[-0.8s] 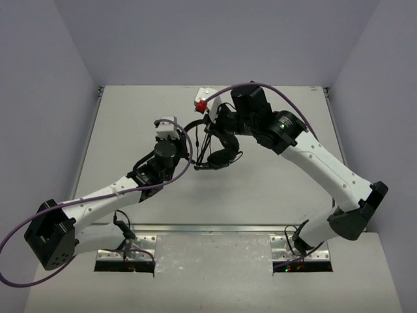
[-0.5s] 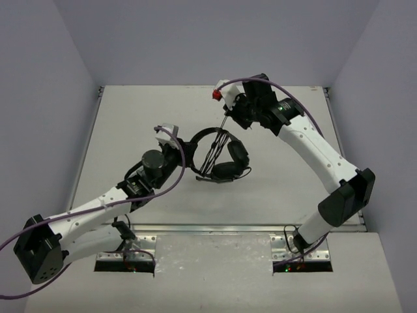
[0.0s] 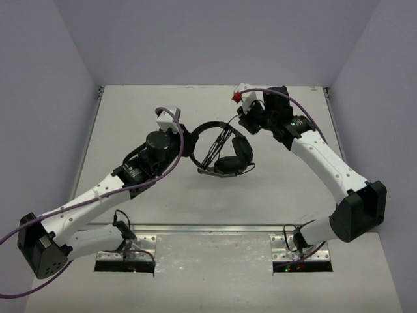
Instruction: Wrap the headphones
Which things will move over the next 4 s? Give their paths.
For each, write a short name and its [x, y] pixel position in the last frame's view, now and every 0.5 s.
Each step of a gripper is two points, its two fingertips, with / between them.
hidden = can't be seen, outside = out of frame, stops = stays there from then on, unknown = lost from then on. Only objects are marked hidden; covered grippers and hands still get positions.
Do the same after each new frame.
black headphones with cable: [222, 149] [218, 137] [218, 123] [215, 122] [194, 126] [166, 131] stops
robot's left gripper: [195, 135]/[196, 135] [194, 123]/[195, 123] [197, 107]/[198, 107] [205, 101]/[206, 102] [155, 115]/[156, 116] [147, 118]/[151, 119] [127, 116]/[144, 112] [83, 110]/[107, 95] [85, 138]/[113, 129]
robot's right gripper: [240, 122]/[241, 120] [229, 139]/[236, 133] [255, 156]/[270, 157] [265, 154]/[284, 154] [261, 160]/[277, 158] [257, 161]/[272, 157] [257, 161]/[271, 157] [275, 155]/[297, 156] [300, 154]/[329, 156]

